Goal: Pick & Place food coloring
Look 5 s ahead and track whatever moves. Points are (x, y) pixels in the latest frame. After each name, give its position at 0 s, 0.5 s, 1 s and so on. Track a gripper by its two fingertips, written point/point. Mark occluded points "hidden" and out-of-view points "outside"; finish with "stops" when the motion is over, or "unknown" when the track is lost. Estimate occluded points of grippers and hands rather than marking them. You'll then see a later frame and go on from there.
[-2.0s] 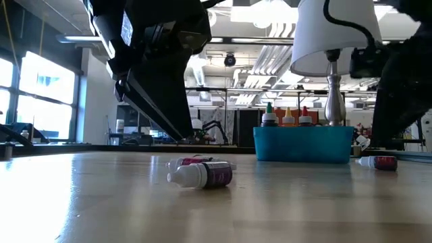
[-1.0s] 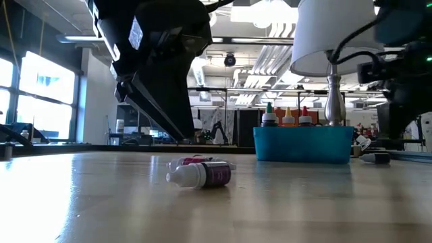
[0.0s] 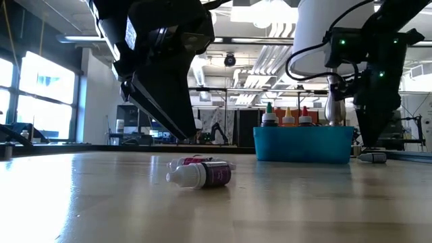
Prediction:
red-label food coloring bottle: (373, 158) (374, 158) (375, 154) (359, 123) hidden hidden hidden hidden hidden hidden hidden
white-capped food coloring bottle: (213, 166) (213, 166) (213, 166) (213, 166) (213, 166) (217, 165) (215, 165) (213, 165) (233, 166) (268, 168) (305, 169)
robot's left gripper: (187, 136)/(195, 134) (187, 136)/(195, 134) (185, 138)/(192, 135) (185, 138)/(192, 135) (182, 144)/(190, 141) (180, 162)/(187, 159) (188, 157)/(195, 153) (169, 138)/(179, 135) (182, 160)/(198, 157) (178, 180)/(194, 179) (179, 181)/(195, 181)
robot's right gripper: (369, 147)/(370, 146) (379, 161)/(379, 157) (384, 166)/(384, 164) (379, 129)/(379, 128) (318, 116)/(319, 116) (328, 136)/(330, 134) (308, 105)/(310, 106) (278, 55)/(266, 58) (244, 115)/(232, 111) (272, 138)/(254, 135) (320, 161)/(294, 159)

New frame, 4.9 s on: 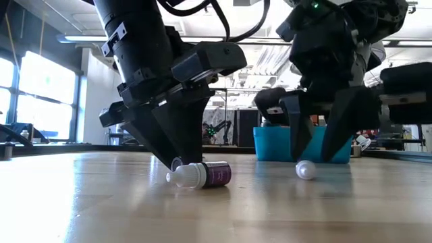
white-capped food coloring bottle: (306, 169) (304, 169) (303, 169) (306, 166) (310, 149) (314, 131) hidden hidden hidden hidden hidden
violet-label food coloring bottle: (185, 165) (185, 165) (184, 165) (184, 165) (184, 165) (184, 165) (184, 165) (185, 165) (188, 164) (198, 160) (246, 122)
robot's left gripper: (177, 181)/(193, 181) (181, 177)/(197, 175) (197, 83)/(208, 80) (187, 70)/(196, 69) (183, 71)/(192, 70) (189, 71)/(199, 70) (185, 94)/(194, 91) (171, 152)/(177, 154) (183, 162)/(189, 165) (188, 174)/(192, 177) (262, 101)/(268, 99)
robot's right gripper: (320, 158)/(294, 157) (326, 186)/(299, 182) (320, 183)/(294, 180) (315, 186)/(300, 183) (309, 98)/(305, 96) (315, 126)/(316, 126) (304, 112)/(305, 112) (299, 103)/(299, 106) (293, 95)/(293, 99) (299, 82)/(297, 92) (339, 66)/(332, 77)

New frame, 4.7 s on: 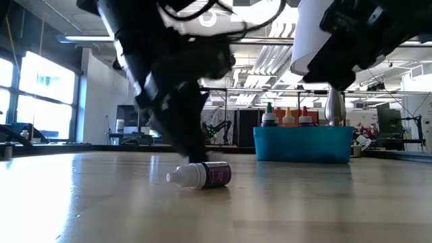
violet-label food coloring bottle: (204, 157) (274, 98) (304, 99) hidden hidden hidden hidden hidden hidden hidden hidden
dark food coloring bottle: (198, 161) (198, 161) (198, 161) (198, 161) (198, 161) (198, 161) (198, 161) (195, 162) (183, 163) (176, 163) (169, 164)
robot's left gripper: (201, 165)/(205, 166) (281, 86)/(287, 84) (307, 97)/(312, 96) (303, 112)/(313, 112) (301, 48)/(310, 43) (215, 51)/(223, 46) (188, 148)/(201, 151) (195, 153)/(209, 155) (180, 165)/(196, 169) (178, 166)/(188, 169) (174, 166)/(186, 171)
robot's right gripper: (307, 70)/(303, 80) (391, 105)/(382, 114) (410, 131)/(399, 138) (412, 127)/(400, 135) (394, 104)/(382, 113) (385, 131)/(369, 137) (389, 158)/(366, 160) (386, 173)/(366, 173) (386, 176)/(367, 175) stops

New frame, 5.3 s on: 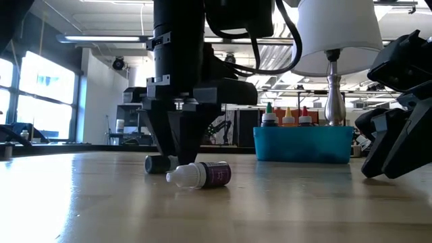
purple-label food coloring bottle: (200, 175) (200, 175) (200, 175) (200, 175) (200, 175) (200, 175) (200, 175) (199, 175) (207, 172) (237, 154) (324, 86)
dark food coloring bottle: (165, 164) (165, 164) (207, 140) (270, 103) hidden hidden hidden hidden hidden hidden hidden
robot's left gripper: (169, 167)/(184, 173) (164, 169)/(178, 175) (183, 162)/(187, 163) (328, 68)/(334, 66) (312, 101)/(322, 100) (287, 38)/(298, 33) outside outside outside outside outside
robot's right gripper: (387, 177)/(368, 176) (388, 177)/(369, 176) (426, 170)/(398, 175) outside outside (413, 87)/(391, 96) (306, 38)/(284, 50) (197, 129)/(183, 129) (198, 212)/(187, 203) (226, 166)/(220, 164) (315, 92)/(316, 90)

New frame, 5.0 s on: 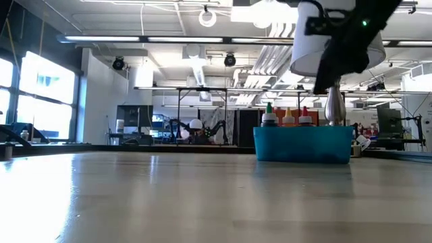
robot's left gripper: outside outside outside (105, 29)/(102, 24) (99, 29)/(89, 22) (108, 57)/(101, 52) stops
robot's right gripper: (315, 92)/(316, 90) (324, 126)/(324, 124) (313, 48)/(313, 50) (332, 31)/(328, 37) (348, 30)/(340, 35) (348, 55)/(340, 59) stops

